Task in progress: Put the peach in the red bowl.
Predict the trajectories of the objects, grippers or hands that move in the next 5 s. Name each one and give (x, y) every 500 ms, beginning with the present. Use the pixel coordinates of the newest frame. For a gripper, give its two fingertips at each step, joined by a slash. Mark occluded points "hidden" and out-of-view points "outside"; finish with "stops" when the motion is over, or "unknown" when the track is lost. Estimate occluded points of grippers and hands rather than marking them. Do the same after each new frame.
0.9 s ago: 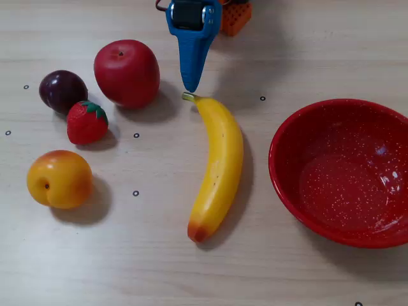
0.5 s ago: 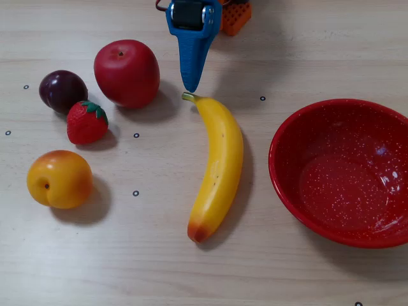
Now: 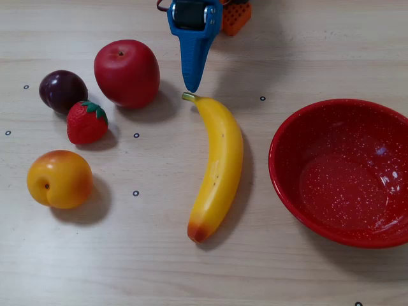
blue gripper: (192, 91)/(194, 83) (178, 84)/(181, 76) (135, 109)/(148, 87) (85, 141)/(109, 102) (36, 173)/(70, 117) (36, 207)/(69, 149) (33, 212)/(65, 152) (39, 215)/(68, 154) (44, 219)/(71, 156) (49, 221)/(73, 157) (53, 218)/(71, 160)

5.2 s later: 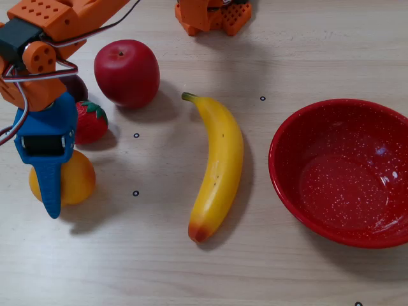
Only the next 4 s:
yellow-orange peach: (62, 177) (121, 129) (324, 57) (363, 155) (363, 181) (362, 158) stops
blue gripper: (54, 217)/(70, 161) (118, 172)/(121, 119) (349, 93)/(295, 59) (398, 144)/(335, 103) (367, 125)/(319, 92) (265, 57)/(254, 42) (205, 34)/(205, 24) (203, 57)/(204, 48) (202, 81)/(203, 72)

